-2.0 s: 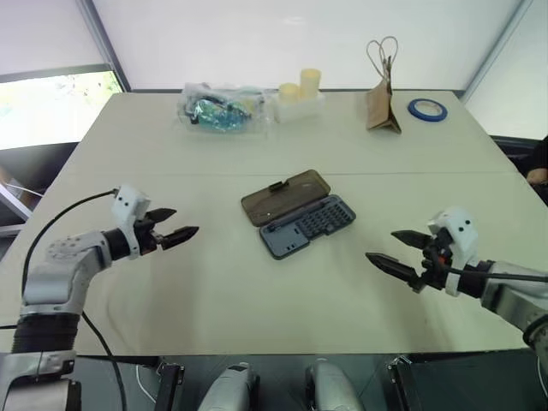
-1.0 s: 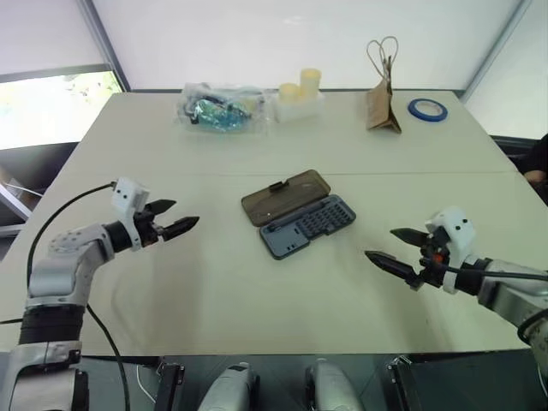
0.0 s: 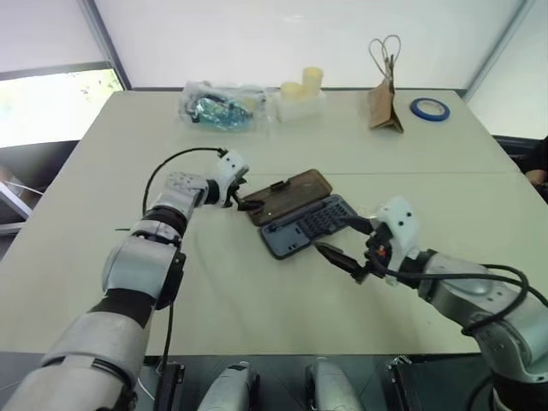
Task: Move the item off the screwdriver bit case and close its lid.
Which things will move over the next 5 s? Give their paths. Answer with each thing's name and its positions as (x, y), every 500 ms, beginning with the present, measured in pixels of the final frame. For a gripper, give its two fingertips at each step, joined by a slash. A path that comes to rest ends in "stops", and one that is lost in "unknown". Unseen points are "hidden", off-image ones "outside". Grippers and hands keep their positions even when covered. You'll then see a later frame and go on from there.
dark screwdriver bit case with hinged lid: (299, 213) (300, 214) (300, 213) (294, 234) (293, 239) (294, 240) (292, 240) (294, 240) (295, 240) (294, 240) (289, 242)
left gripper: (248, 182)/(265, 203) (251, 190)/(267, 210) (254, 197)/(259, 199) (253, 197)/(256, 201) (262, 188)/(268, 203) (271, 167)/(280, 195) (252, 210)/(257, 223) (263, 251)/(266, 256) (267, 261)/(270, 265) (274, 262)/(277, 265) (272, 265)/(275, 268)
right gripper: (340, 219)/(314, 244) (355, 223)/(325, 245) (358, 223)/(327, 244) (363, 224)/(331, 246) (359, 227)/(328, 249) (353, 228)/(324, 251) (366, 209)/(337, 228) (365, 192)/(336, 212) (348, 186)/(324, 210) (326, 189)/(314, 209) (321, 204)/(316, 214)

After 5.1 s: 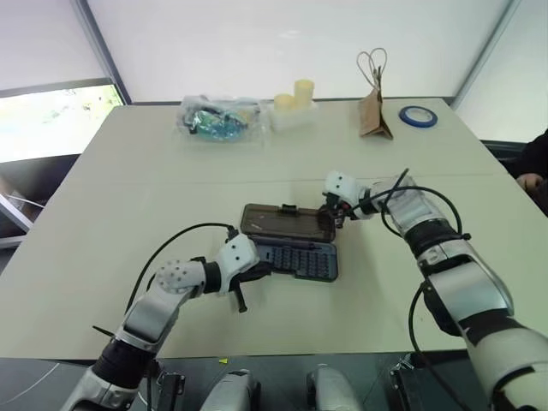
dark screwdriver bit case with hinged lid: (288, 242) (282, 240) (275, 239) (274, 240) (269, 244) (266, 247) (265, 239) (265, 242) (264, 247) (265, 246) (265, 252)
left gripper: (271, 265)/(274, 269) (266, 253)/(268, 257) (248, 233)/(251, 237) (240, 249)/(243, 252) (242, 254)/(244, 257) (235, 260)/(238, 264) (245, 262)/(248, 265) (227, 226)/(229, 229) (211, 192)/(213, 195) (237, 215)/(238, 219) (235, 241)/(235, 245)
right gripper: (321, 208)/(317, 215) (318, 210)/(315, 217) (312, 211)/(310, 218) (310, 211)/(308, 218) (305, 212)/(303, 218) (301, 212)/(300, 218) (294, 196)/(295, 200) (295, 198)/(295, 202) (294, 202)/(295, 205) (302, 191)/(300, 210) (329, 163)/(318, 205)

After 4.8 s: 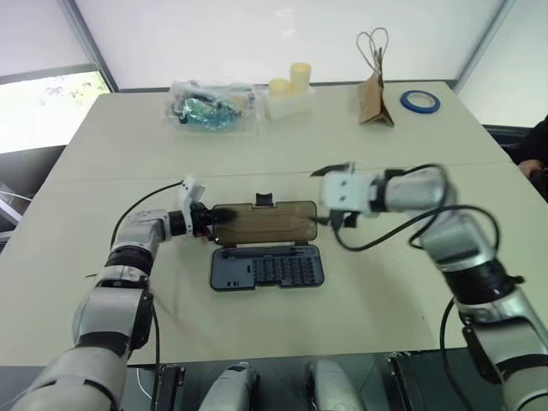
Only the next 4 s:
dark screwdriver bit case with hinged lid: (266, 245) (264, 263) (271, 264) (274, 263) (273, 263) (272, 264) (270, 265) (267, 269) (266, 273)
left gripper: (237, 212)/(238, 216) (231, 284)/(230, 288) (249, 214)/(250, 217) (266, 213)/(266, 216) (281, 229)/(280, 232) (284, 240)/(282, 243) (281, 243)/(278, 246) (277, 248)/(274, 251) (274, 251)/(272, 253)
right gripper: (311, 175)/(307, 218) (356, 145)/(335, 186) (323, 218)/(315, 244) (278, 268)/(275, 276) (265, 276)/(264, 281) (264, 282)/(262, 285) (263, 286)/(261, 289) (259, 291)/(257, 294) (256, 291)/(254, 295)

